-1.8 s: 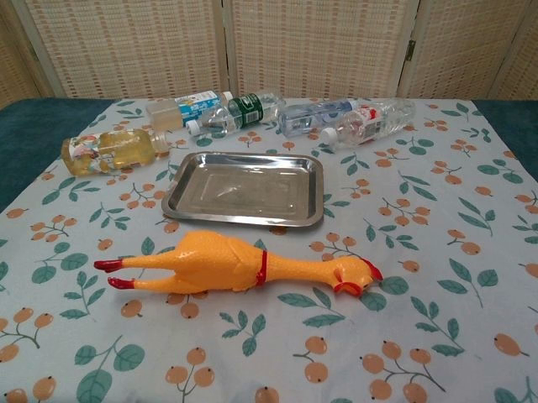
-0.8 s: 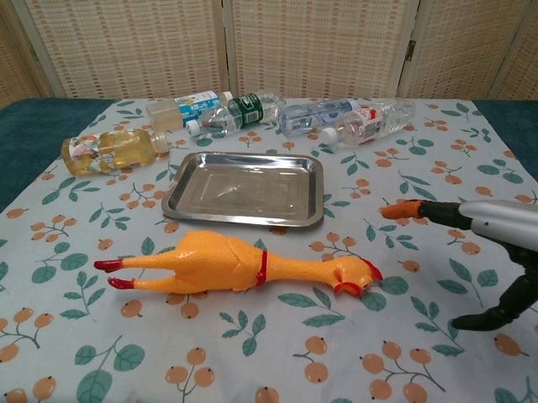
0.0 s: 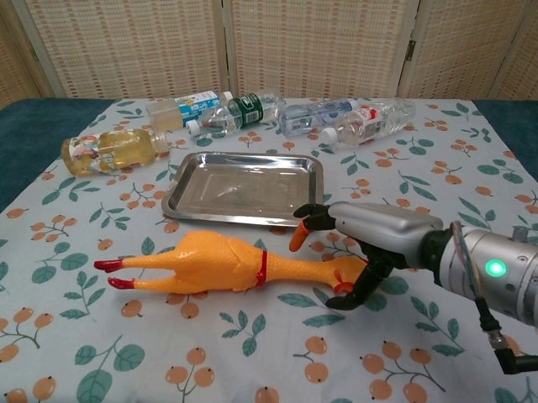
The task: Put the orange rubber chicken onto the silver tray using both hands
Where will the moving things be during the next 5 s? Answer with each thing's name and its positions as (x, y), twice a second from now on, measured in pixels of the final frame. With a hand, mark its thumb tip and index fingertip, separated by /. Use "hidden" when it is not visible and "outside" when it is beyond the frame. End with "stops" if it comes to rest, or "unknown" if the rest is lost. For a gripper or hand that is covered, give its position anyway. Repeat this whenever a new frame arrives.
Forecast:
orange rubber chicken: (236, 267) (236, 267) (235, 268) (234, 258) (232, 218) (220, 198) (203, 197) (199, 186) (203, 179) (206, 170) (209, 183)
left robot hand: outside outside outside outside (0, 227)/(8, 149) (45, 226)/(69, 148) (112, 225)/(157, 148) (151, 218)/(188, 143) (157, 206)/(184, 143) (159, 185)/(169, 136) (164, 204)/(172, 154)
right robot hand: (327, 304)/(293, 249) (304, 297)/(282, 256) (296, 287)/(287, 259) (293, 267)/(292, 245) (290, 230)/(292, 206) (275, 213)/(279, 188) (253, 214)/(257, 188) (237, 206)/(243, 180) (239, 195)/(246, 170) (243, 191)/(251, 165) (245, 196)/(252, 169)

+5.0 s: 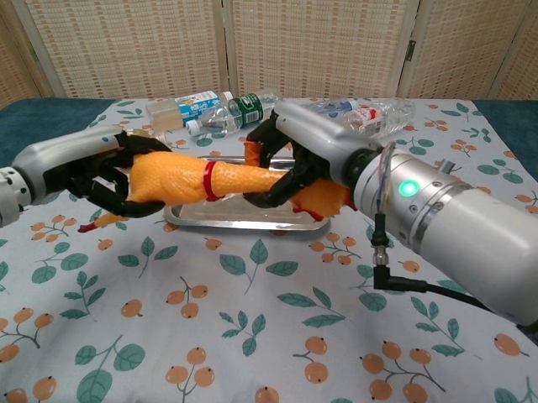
orange rubber chicken: (209, 183) (214, 185) (213, 182) (217, 185) (227, 168) (233, 144) (233, 137) (230, 154) (234, 165) (248, 168) (252, 176)
left robot hand: (164, 204)/(172, 154) (170, 217)/(196, 157) (172, 207)/(192, 153) (175, 211)/(195, 157) (156, 190)/(191, 119) (106, 146)/(145, 69) (57, 119)/(85, 49) (55, 128)/(87, 57) (56, 141)/(93, 71) (59, 147)/(96, 79) (32, 156)/(75, 83)
right robot hand: (245, 196)/(252, 169) (244, 195)/(253, 167) (242, 196)/(253, 167) (247, 196)/(257, 166) (260, 184)/(272, 155) (269, 168)/(282, 141) (269, 161)/(282, 137) (263, 172)/(273, 150) (264, 181)/(261, 141) (274, 188)/(259, 125) (306, 184)/(283, 100)

